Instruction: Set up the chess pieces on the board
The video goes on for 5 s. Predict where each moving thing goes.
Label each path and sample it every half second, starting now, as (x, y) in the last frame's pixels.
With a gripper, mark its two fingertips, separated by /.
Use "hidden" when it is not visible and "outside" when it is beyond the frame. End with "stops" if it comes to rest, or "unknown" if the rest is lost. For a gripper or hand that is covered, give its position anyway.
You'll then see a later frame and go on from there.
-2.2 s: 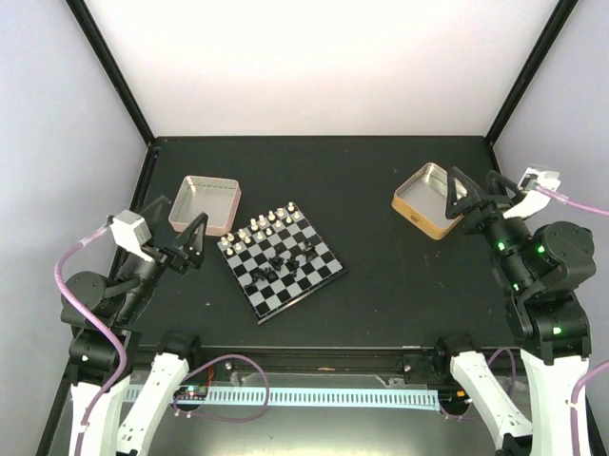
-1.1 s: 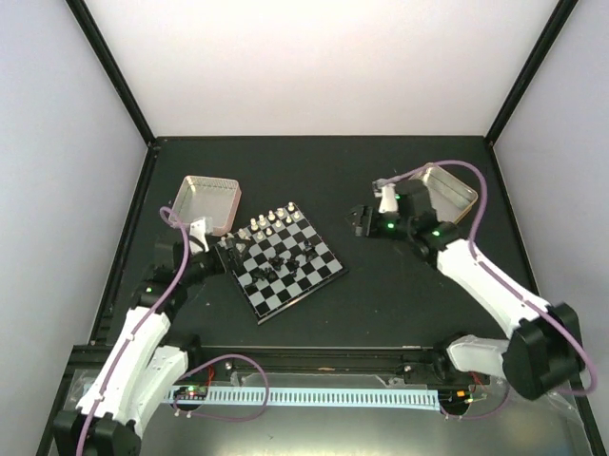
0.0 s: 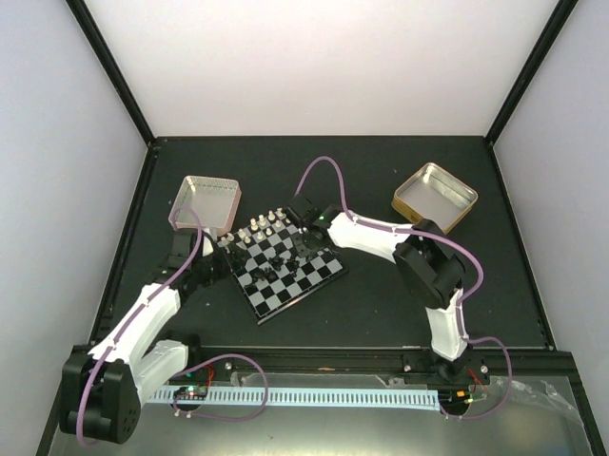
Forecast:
right gripper: (299, 251)/(311, 255) (298, 250)/(311, 253) (302, 248)/(311, 251) (311, 254)/(317, 257) (317, 262)/(323, 264) (316, 260)/(323, 263) (300, 265)/(309, 269) (287, 273)/(297, 276) (288, 274)/(298, 276) stops

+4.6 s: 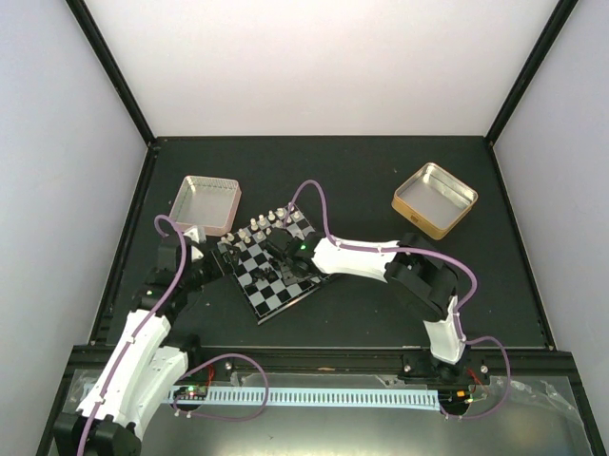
black chess pawn: hidden hidden hidden hidden (287, 263) (285, 261) (290, 258) (303, 255) (312, 252) hidden hidden
left gripper: (237, 246)/(243, 259) (237, 246)/(243, 259) (238, 246)/(243, 259) (247, 245)/(250, 256) (269, 244)/(268, 251) (279, 252)/(279, 256) (291, 254)/(291, 258) (303, 251)/(303, 256) (314, 254)/(312, 260) (318, 264)/(313, 270) (321, 263)/(315, 269)
right gripper: (289, 274)/(296, 275) (292, 276)/(298, 277) (296, 278)/(301, 279) (295, 274)/(299, 276) (285, 260)/(286, 266) (282, 261)/(283, 267) (294, 259)/(295, 267) (321, 254)/(323, 267) (349, 253)/(351, 269) (364, 257)/(365, 272) (362, 258)/(362, 273)

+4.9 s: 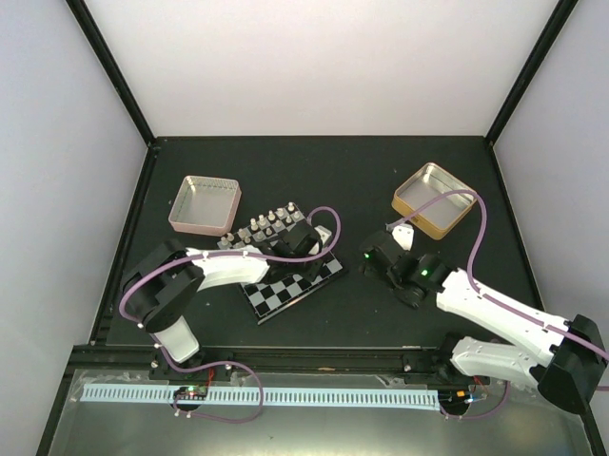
left gripper: (321, 263)/(315, 269) (321, 263)/(314, 269) (321, 261)/(313, 269) (314, 254)/(304, 263) (313, 252)/(304, 260) (313, 252)/(305, 260) (311, 252)/(305, 258) (309, 252)/(304, 258) (307, 251)/(302, 257) (307, 255)/(302, 260) (312, 268)/(306, 273)

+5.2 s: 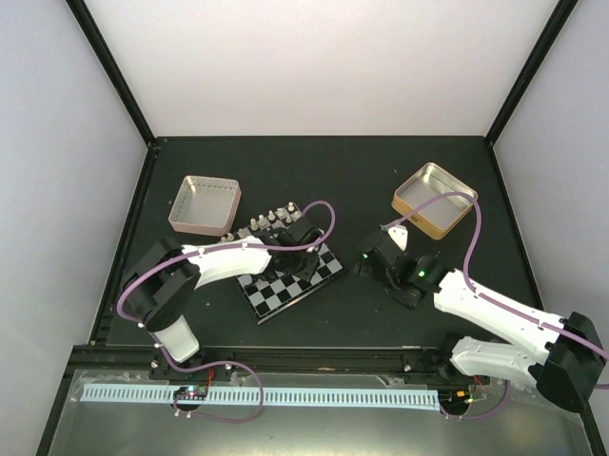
black chess piece: hidden hidden hidden hidden (305, 239) (305, 240) (305, 240) (305, 240) (296, 239) (291, 237) (291, 235)
left gripper: (311, 268)/(305, 273) (313, 267)/(305, 274) (303, 249)/(296, 261) (278, 242)/(275, 259) (252, 236)/(255, 256) (247, 234)/(250, 255) (252, 235)/(255, 254) (259, 235)/(261, 252) (283, 226)/(282, 237) (290, 231)/(289, 237) (291, 231)/(290, 235)
right gripper: (357, 259)/(358, 274) (358, 259)/(359, 274) (346, 252)/(348, 269) (327, 246)/(332, 255) (307, 239)/(316, 242) (301, 239)/(309, 239) (302, 239)/(309, 241) (303, 239)/(307, 242) (294, 237)/(295, 242) stops

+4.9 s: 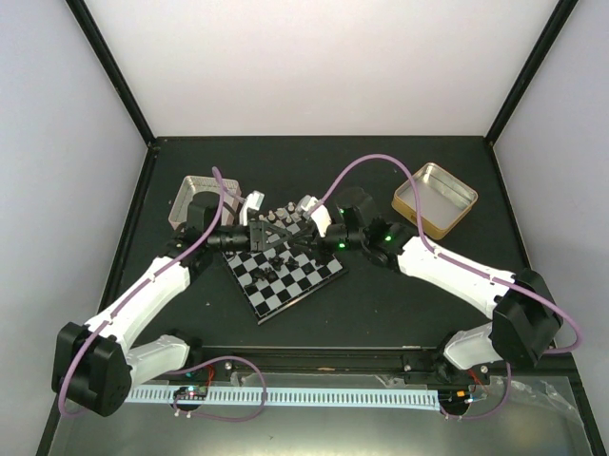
black chess piece: (291, 237) (290, 229) (286, 210) (284, 207) (283, 207) (312, 229) hidden hidden (333, 264) stops
left gripper: (291, 233)/(290, 237) (290, 226)/(290, 230) (284, 203)/(285, 207) (282, 200)/(283, 205) (278, 201)/(280, 207) (267, 211)/(265, 225) (258, 221)/(252, 239) stops
right gripper: (290, 237)/(291, 243) (296, 229)/(290, 240) (288, 210)/(287, 216) (285, 207)/(284, 212) (284, 206)/(283, 211) (312, 227)/(313, 233) (331, 252)/(335, 256) (330, 261)/(336, 263) stops

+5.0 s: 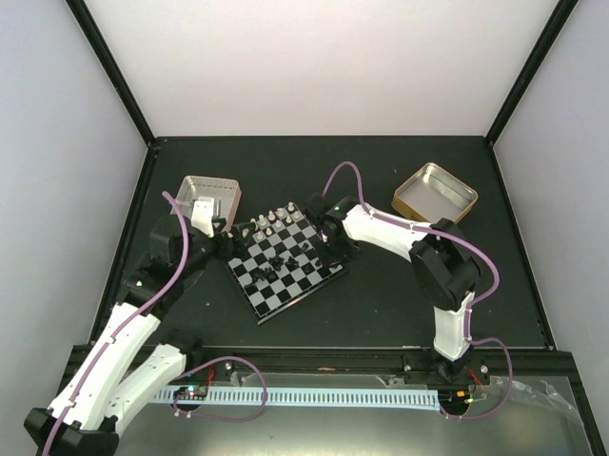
black chess piece: (304, 249) (304, 249) (304, 249) (304, 249) (304, 249) hidden hidden hidden (285, 221) (278, 216) (279, 218)
left gripper: (255, 223)/(249, 241) (255, 223)/(249, 241) (255, 223)/(249, 241) (255, 223)/(249, 241) (255, 223)/(249, 241) (255, 223)/(249, 241) (255, 223)/(249, 241) (259, 224)/(255, 241) (274, 226)/(273, 239) (283, 229)/(285, 240) (281, 223)/(282, 232)
right gripper: (327, 262)/(337, 262) (326, 259)/(335, 259) (313, 243)/(323, 243) (306, 243)/(316, 242) (300, 247)/(311, 245) (300, 249)/(309, 248) (300, 250)/(308, 249) (298, 245)/(304, 246) (288, 227)/(291, 231) (277, 213)/(278, 219) (278, 214)/(279, 220)

